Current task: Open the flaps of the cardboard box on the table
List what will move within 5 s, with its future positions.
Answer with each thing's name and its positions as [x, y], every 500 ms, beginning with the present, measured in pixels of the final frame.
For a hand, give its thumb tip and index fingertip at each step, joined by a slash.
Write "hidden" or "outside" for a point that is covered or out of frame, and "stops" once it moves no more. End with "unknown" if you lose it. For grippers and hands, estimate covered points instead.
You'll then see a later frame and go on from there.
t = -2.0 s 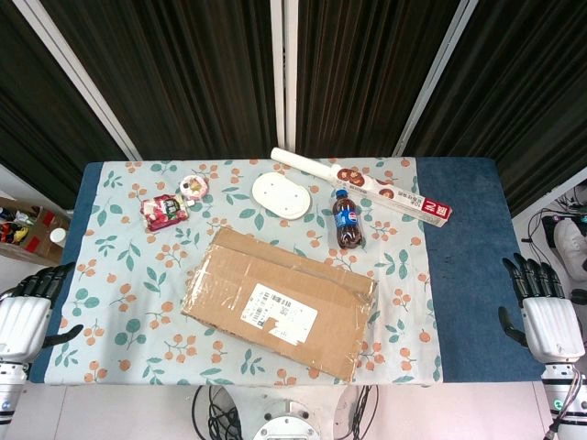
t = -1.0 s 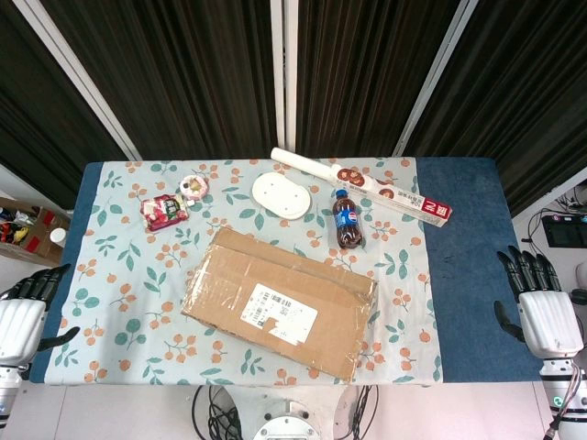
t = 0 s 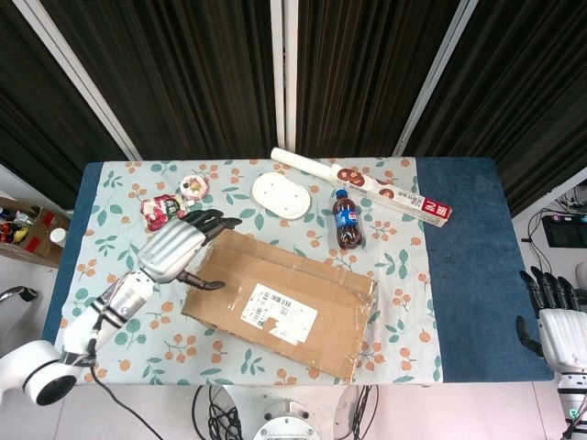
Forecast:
left robot hand: [225, 284]/[242, 221] [263, 289]/[272, 235] [266, 294]/[276, 241] [252, 301]/[265, 243] [201, 334]/[222, 262] [163, 334]/[180, 263] [191, 332]/[212, 267] [233, 324]/[265, 272] [245, 323]/[281, 278] [253, 320]/[290, 272] [263, 302]/[295, 246]
right robot hand: [519, 316]/[520, 271] [525, 314]/[528, 268] [528, 312]/[532, 267] [528, 310]/[531, 265] [519, 307]/[522, 262] [518, 306]/[523, 258] [549, 285]/[551, 231] [560, 270]/[568, 221] [563, 271]/[573, 223] [561, 275]/[573, 227] [564, 278]/[577, 230]

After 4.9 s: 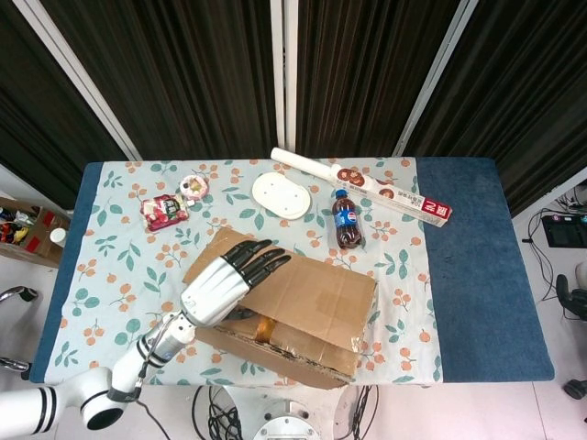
brown cardboard box: [279, 306] [280, 306] [282, 297] [283, 293] [283, 293] [283, 293] [283, 293] [279, 292] [273, 291] [268, 290] [268, 289]
left robot hand: [258, 312]/[292, 258] [283, 264]/[310, 201] [309, 228]/[329, 170] [234, 218]/[238, 157] [122, 266]/[106, 202] [59, 320]/[31, 257] [46, 333]/[14, 271] [44, 338]/[13, 277] [45, 344]/[16, 281] [43, 346]/[12, 284] [39, 348]/[7, 286]
right robot hand: [561, 275]/[575, 227] [572, 291]/[585, 241] outside [538, 264]/[545, 214] [470, 265]/[460, 211] [359, 274]/[327, 223] [284, 287]/[249, 248] [260, 286]/[224, 243] [222, 272]/[182, 224] [182, 246]/[144, 196] [164, 236]/[119, 192]

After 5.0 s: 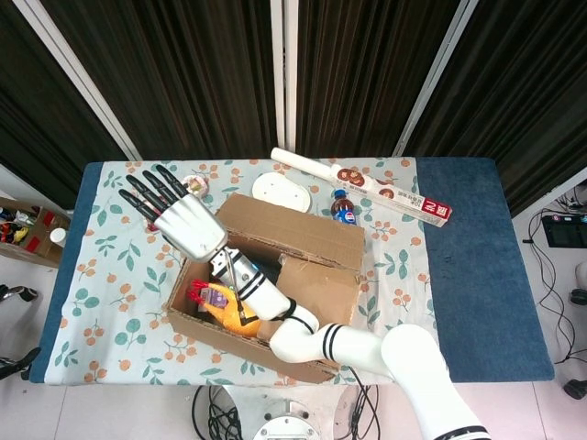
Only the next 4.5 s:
brown cardboard box: [268, 289] [268, 289] [268, 289] [268, 289] [273, 290] [282, 292] [284, 292] [286, 293] [292, 296] [287, 294]
left robot hand: [39, 348]/[7, 286] [48, 347]/[16, 284] [53, 348]/[24, 285] [54, 347]/[27, 285] [56, 346]/[29, 281] [63, 343]/[36, 277] [74, 342]/[52, 276] [84, 346]/[65, 280] [89, 351]/[72, 284] [83, 348]/[66, 283]
right robot hand: [164, 236]/[119, 192] [195, 246]/[150, 208] [241, 267]/[225, 246] [262, 281]/[257, 268] [270, 283]/[265, 271] [298, 286]/[291, 271] [334, 301]/[323, 290] [390, 325]/[375, 325] [449, 331]/[427, 322] [481, 290]/[449, 247]

